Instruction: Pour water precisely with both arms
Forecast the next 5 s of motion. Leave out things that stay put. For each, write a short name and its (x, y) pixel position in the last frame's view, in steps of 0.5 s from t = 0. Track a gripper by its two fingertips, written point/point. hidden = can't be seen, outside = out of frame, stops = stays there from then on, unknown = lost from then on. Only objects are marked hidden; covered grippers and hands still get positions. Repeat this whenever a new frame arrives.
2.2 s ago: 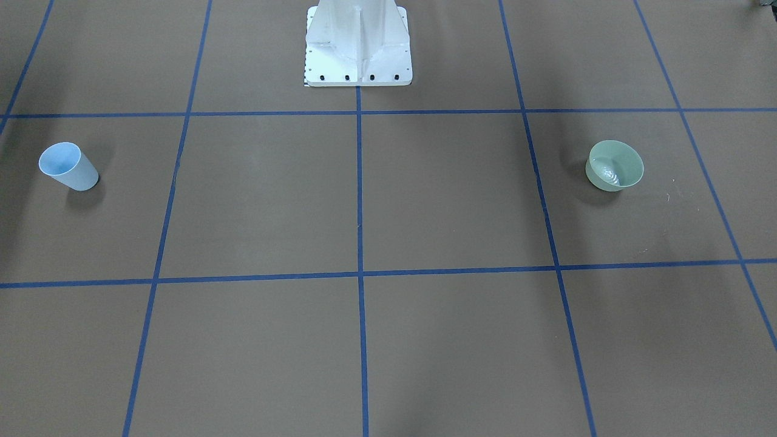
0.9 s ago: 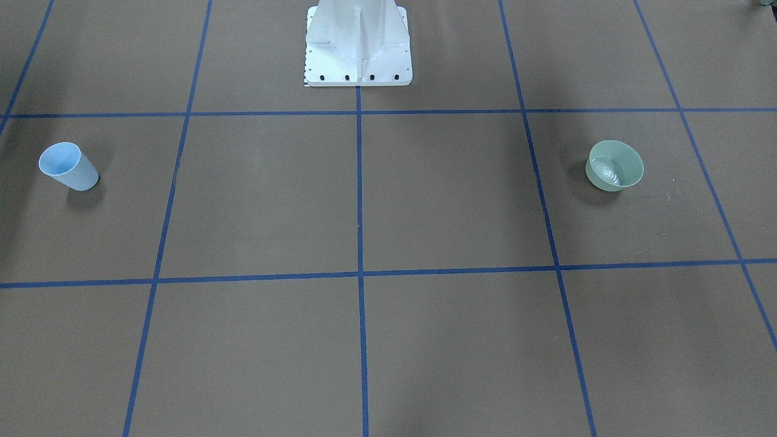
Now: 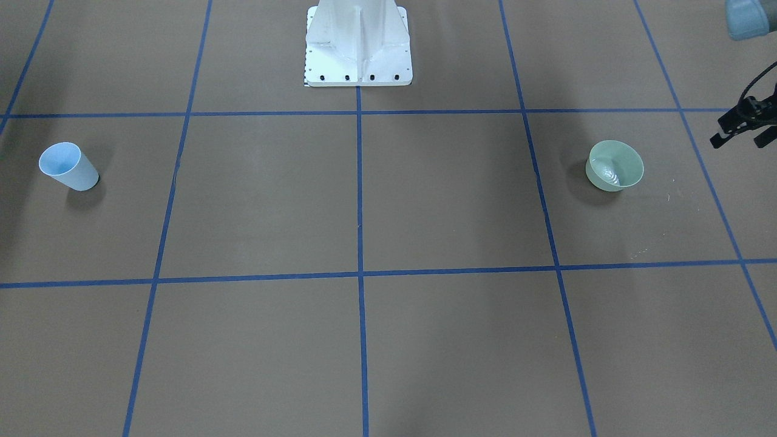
light green bowl: (614, 165) (614, 165) (614, 165) (614, 165) (614, 167) (612, 168) (611, 161) (589, 162) (503, 189) (417, 216) (373, 230)
robot's left gripper: (757, 144)/(716, 144) (700, 149)/(663, 150) (662, 162)/(628, 164) (651, 166)/(617, 168) (641, 169)/(622, 170) (633, 168)/(629, 168) (629, 154)/(628, 154) (623, 157)/(622, 157) (534, 172)/(533, 172) (428, 199)/(427, 199) (395, 224)/(394, 224)

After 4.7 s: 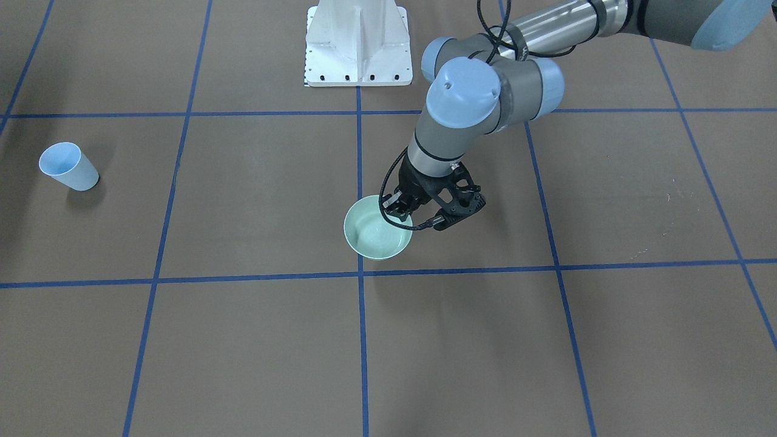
light green bowl: (378, 228) (370, 232) (363, 235) stops
robot's left gripper: (406, 214)/(405, 215) (391, 224)/(390, 225) (393, 217)/(378, 223) (419, 195)/(380, 213) (441, 173)/(401, 191) (449, 171)/(411, 189) (458, 170)/(421, 189) (502, 153)/(464, 165) (515, 149)/(477, 160) (520, 149)/(481, 158) (554, 148)/(512, 151)
robot's right gripper: outside outside outside outside outside outside outside outside (37, 128)/outside (80, 130)/(35, 122) (86, 136)/(42, 129)

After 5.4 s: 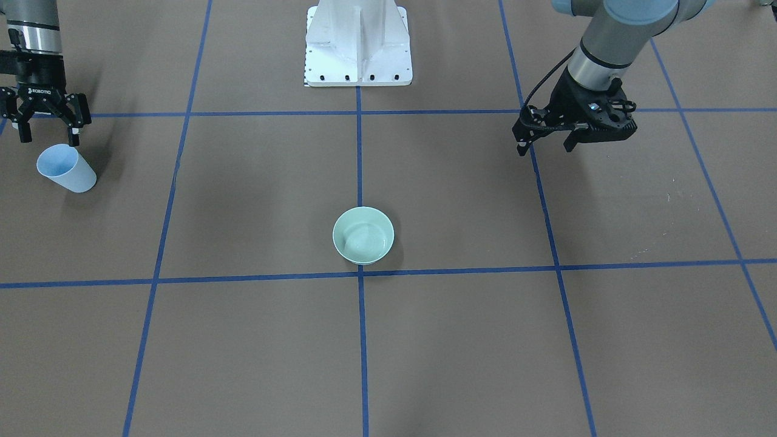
robot's right gripper: (80, 144)/(36, 139) (85, 143)/(42, 140) (90, 142)/(47, 140) (95, 147)/(52, 145) (102, 153)/(58, 152) (91, 159)/(46, 156) (91, 163)/(45, 160) (91, 167)/(45, 164) (91, 173)/(43, 169) (88, 177)/(40, 172) (91, 184)/(43, 179)

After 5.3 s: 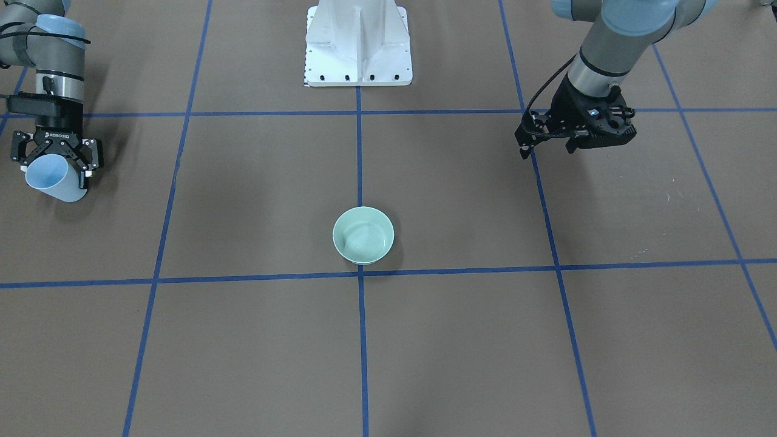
light blue cup: (56, 177) (53, 178) (57, 179) (126, 184) (194, 189) (254, 190) (285, 186) (316, 183) (335, 183) (339, 189) (343, 195)
robot's left gripper: (567, 150)/(525, 154) (567, 150)/(525, 154) (566, 149)/(524, 152) (567, 146)/(524, 148) (613, 155)/(566, 151) (672, 164)/(621, 158) (683, 169)/(632, 164) (688, 171)/(637, 167) (693, 172)/(642, 168) stops
robot's right gripper: (89, 185)/(41, 181) (85, 188)/(48, 186) (84, 188)/(48, 189) (142, 194)/(104, 204) (228, 190)/(193, 209) (293, 191)/(260, 209) (337, 179)/(308, 195) (352, 180)/(325, 197) (350, 186)/(323, 204) stops

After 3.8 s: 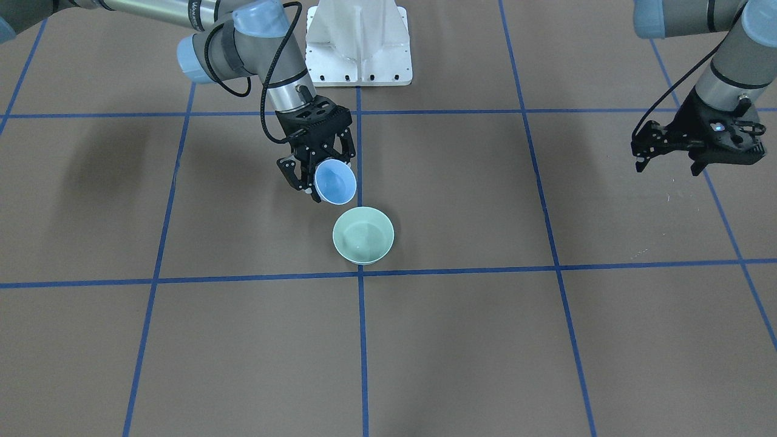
light blue cup: (334, 181) (338, 187) (341, 192) (345, 198) (347, 198) (350, 199) (350, 198) (346, 194) (344, 188) stops
robot's right gripper: (348, 183)/(321, 200) (351, 190)/(325, 208) (351, 189)/(326, 207) (350, 187)/(326, 206) (348, 193)/(324, 211) (352, 188)/(327, 206) (356, 186)/(332, 204) (351, 183)/(326, 200) (347, 176)/(322, 191) stops

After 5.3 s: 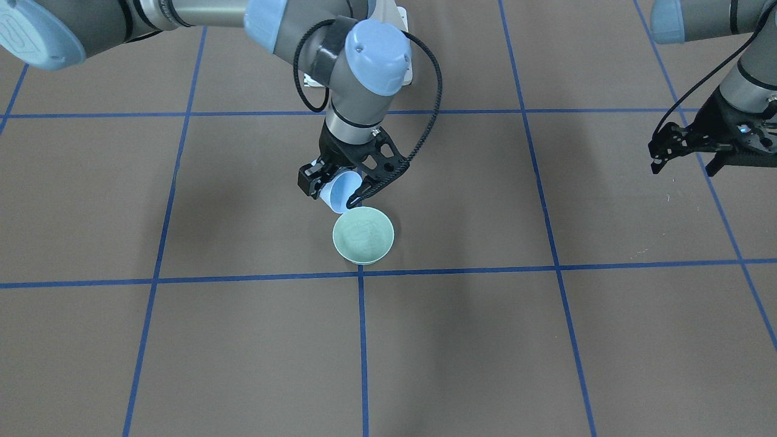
light blue cup: (339, 189) (234, 178) (128, 166) (55, 158) hidden hidden (0, 211) (2, 214) (5, 218) (9, 223) (13, 223)
robot's right gripper: (344, 174)/(317, 191) (337, 192)/(302, 210) (228, 184)/(183, 200) (63, 165)/(8, 165) outside outside (1, 219)/outside (12, 225)/outside (28, 233)/outside (36, 232)/outside (43, 232)/(6, 228)

